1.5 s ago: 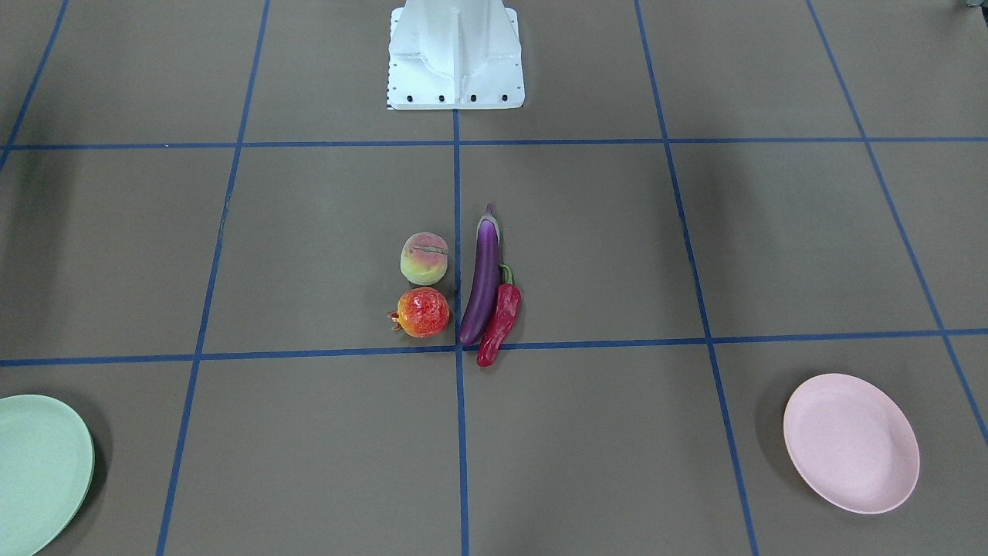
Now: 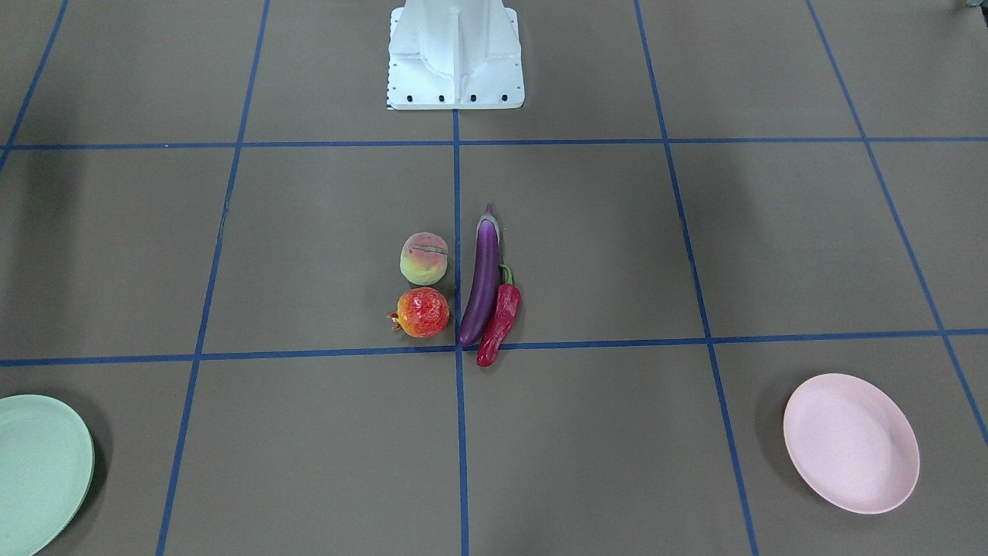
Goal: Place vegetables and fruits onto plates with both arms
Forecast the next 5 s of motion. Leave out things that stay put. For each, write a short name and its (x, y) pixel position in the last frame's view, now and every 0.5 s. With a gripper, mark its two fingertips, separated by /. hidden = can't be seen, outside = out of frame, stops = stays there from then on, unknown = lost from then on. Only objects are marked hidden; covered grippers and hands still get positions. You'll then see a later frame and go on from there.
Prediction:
purple eggplant: (483, 278) (483, 278) (483, 278) (483, 278) (483, 278) (483, 278) (480, 276) (477, 275) (509, 283) (612, 328) (739, 387)
robot's left gripper: outside (907, 226)/(845, 217) (729, 204)/(672, 201) (606, 208)/(551, 209) (530, 233)/(478, 236) (511, 246)/(461, 250) (502, 245)/(464, 249) (485, 240)/(466, 241) (501, 234)/(480, 234) (596, 277)/(574, 279) (728, 330)/(705, 334)
robot's right gripper: outside outside outside outside outside (39, 275)/outside (56, 278)/outside (86, 281)/(21, 282) (152, 281)/(88, 280) (264, 285)/(200, 282) (362, 299)/(300, 291)

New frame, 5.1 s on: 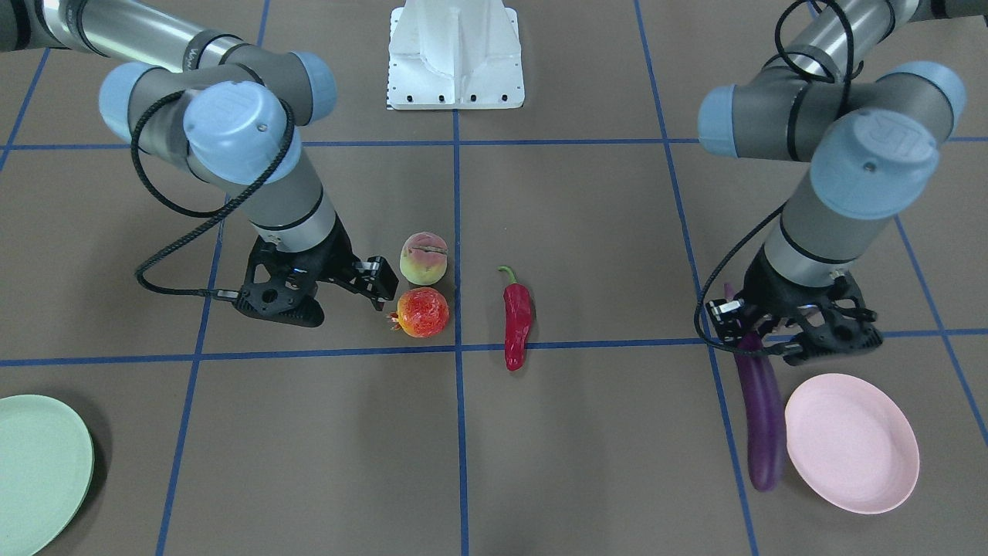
purple eggplant: (758, 395) (834, 434) (903, 468) (913, 473) (914, 476) (890, 478) (866, 480) (881, 474) (879, 473) (871, 474) (868, 474)
red pomegranate: (421, 312) (421, 312) (421, 312) (421, 312) (422, 312) (422, 312) (423, 312) (389, 334) (283, 366) (170, 394) (104, 406)
robot's left gripper: (748, 339)/(723, 342) (863, 396)/(838, 399) (897, 416)/(872, 419) (908, 418)/(883, 422) (913, 420)/(885, 423) (941, 423)/(873, 426) (935, 427)/(861, 428) (806, 393)/(741, 393) (603, 327)/(544, 330) (545, 322)/(489, 323) (539, 328)/(487, 328)
robot's right gripper: (375, 303)/(313, 294) (432, 325)/(373, 314) (446, 324)/(389, 313) (447, 318)/(391, 308) (446, 319)/(391, 308) (443, 321)/(391, 311) (444, 320)/(401, 312) (415, 340)/(370, 328) (306, 372)/(256, 361) (190, 400)/(133, 394) (120, 411)/(60, 409)

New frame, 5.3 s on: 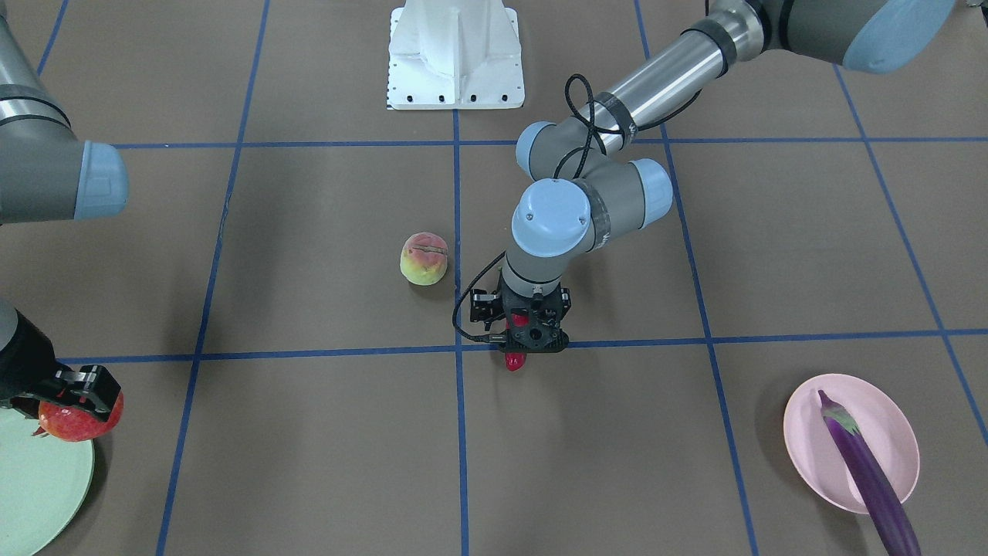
red chili pepper: (517, 320) (543, 338) (569, 357) (669, 384) (794, 415) (848, 438) (840, 446) (836, 451) stops
red pomegranate: (79, 411) (49, 426) (20, 441) (16, 444) (21, 444) stops
robot's left gripper: (532, 325)/(487, 325) (517, 325)/(499, 325) (564, 353)/(544, 354) (707, 404)/(684, 404) (856, 430)/(829, 428) (860, 443)/(834, 441) (848, 455)/(825, 454) (859, 452)/(825, 450) (897, 458)/(823, 454) (933, 452)/(852, 445) (976, 441)/(887, 433)
robot's right gripper: (103, 415)/(42, 412) (73, 424)/(10, 423) (35, 449)/outside (26, 452)/outside (74, 443)/outside (123, 412)/(47, 417) (184, 357)/(109, 356) (266, 327)/(196, 323) (359, 294)/(294, 291) (424, 279)/(364, 274) (442, 268)/(385, 263)

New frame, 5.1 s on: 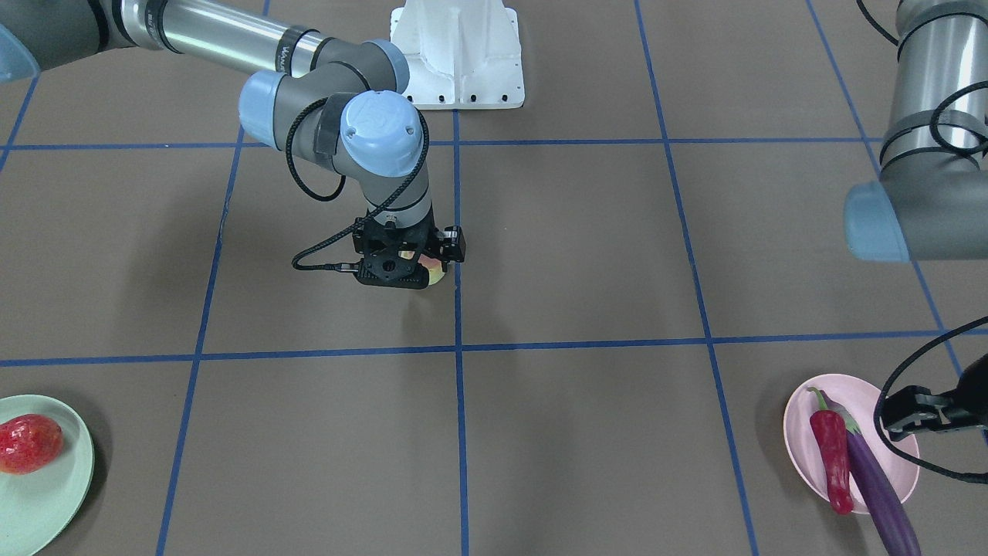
pink and yellow peach: (423, 258) (423, 258) (423, 258) (415, 263) (380, 280) (279, 327) hidden hidden hidden hidden (0, 522)
robot's left gripper: (983, 441)/(893, 433) outside/(926, 431) outside/(934, 388) outside/(917, 264) (986, 205)/(913, 196) outside/(921, 194) outside/(946, 191) outside/(964, 196) stops
robot's right gripper: (442, 267)/(386, 262) (445, 263)/(391, 258) (450, 266)/(398, 262) (445, 267)/(402, 262) (414, 281)/(366, 273) (287, 341)/(229, 337) (97, 420)/(26, 425) outside outside outside outside

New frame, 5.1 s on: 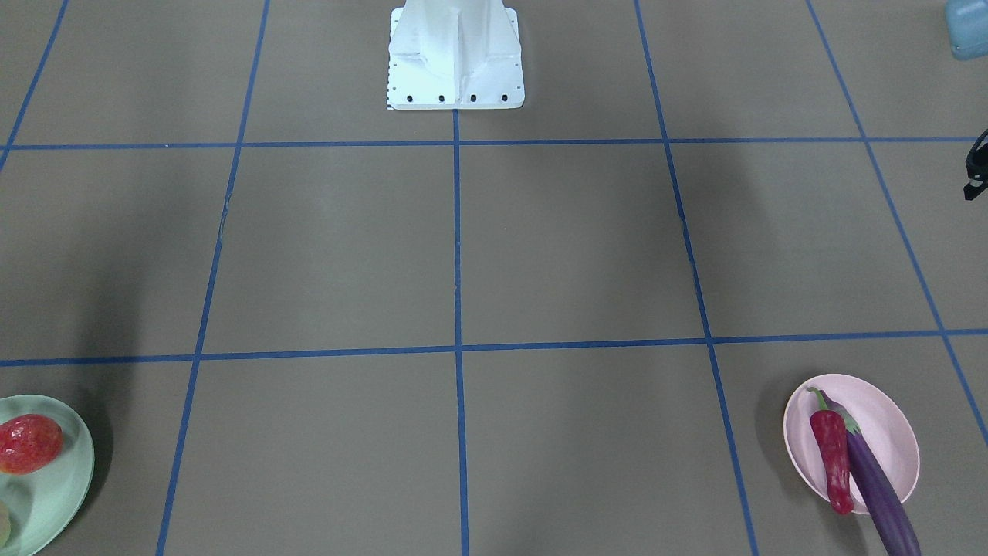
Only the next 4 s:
robot's left gripper: outside/(969, 196) outside outside outside outside outside stops

